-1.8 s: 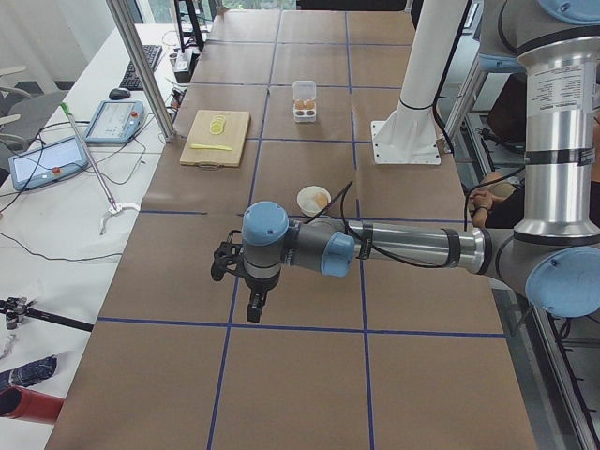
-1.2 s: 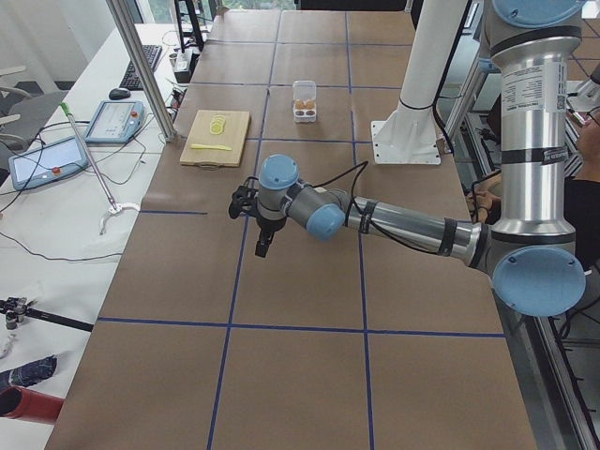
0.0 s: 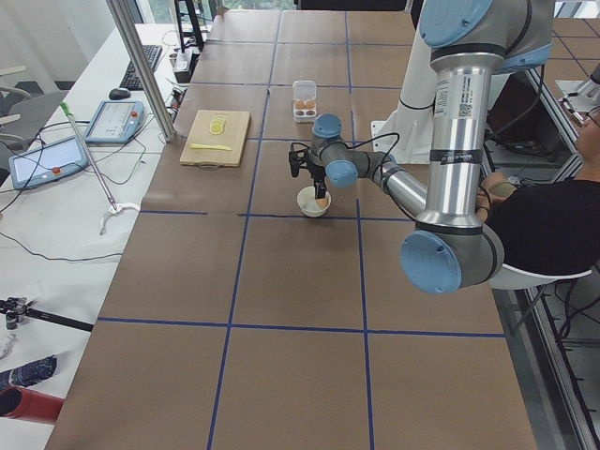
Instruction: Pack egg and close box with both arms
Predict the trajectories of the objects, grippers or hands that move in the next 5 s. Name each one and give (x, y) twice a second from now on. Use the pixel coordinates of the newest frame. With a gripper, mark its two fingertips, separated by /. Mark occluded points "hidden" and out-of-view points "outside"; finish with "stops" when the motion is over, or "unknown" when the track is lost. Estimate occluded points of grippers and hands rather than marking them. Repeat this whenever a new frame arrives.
brown egg: (321, 200) (321, 200) (321, 200) (321, 200) (321, 200) (321, 201) (320, 197) (317, 191) (315, 186) hidden hidden
robot's left gripper: (317, 199)/(314, 179) (317, 204)/(314, 187) (318, 207)/(316, 191) (319, 208)/(316, 192) (320, 208)/(317, 193) (322, 209)/(319, 193) (324, 209)/(321, 194) (323, 207)/(321, 194) (313, 188)/(310, 175) (299, 135)/(295, 121) (311, 117)/(308, 103)

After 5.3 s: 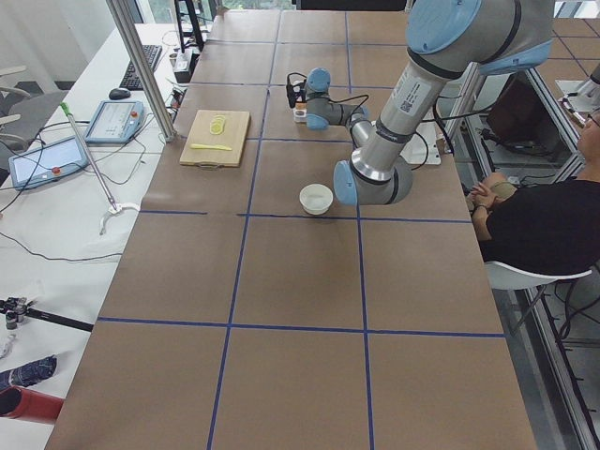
robot's left gripper: (309, 111)/(307, 97) (306, 111)/(303, 97) (306, 112)/(303, 94) (302, 114)/(298, 94) (299, 124)/(294, 104) (275, 134)/(272, 113) (259, 161)/(259, 139) (254, 195)/(260, 174) (247, 235)/(257, 213) (241, 264)/(254, 240) (237, 294)/(252, 268)
robot's right gripper: (295, 0)/outside (295, 1)/outside (295, 0)/outside (292, 3)/outside (291, 32)/(295, 26) (303, 62)/(304, 60) (308, 79)/(308, 79) (309, 99)/(309, 99) (298, 90)/(299, 88) (281, 57)/(283, 47) (288, 24)/(287, 14)

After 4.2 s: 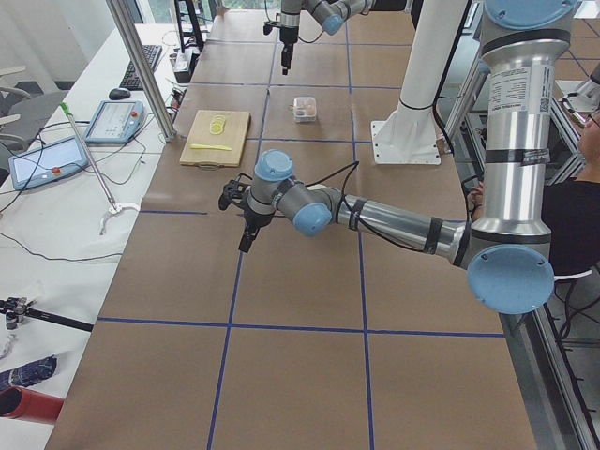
robot's left gripper: (244, 250)/(256, 227) (238, 275)/(251, 251) (238, 312)/(254, 285) (251, 333)/(265, 304) (254, 335)/(266, 304) (249, 327)/(262, 295) (248, 324)/(260, 292) (249, 322)/(261, 290) stops
robot's right gripper: (287, 74)/(289, 68) (284, 41)/(283, 30) (294, 12)/(293, 3) (300, 3)/outside (299, 3)/outside (302, 4)/outside (300, 1)/outside stops

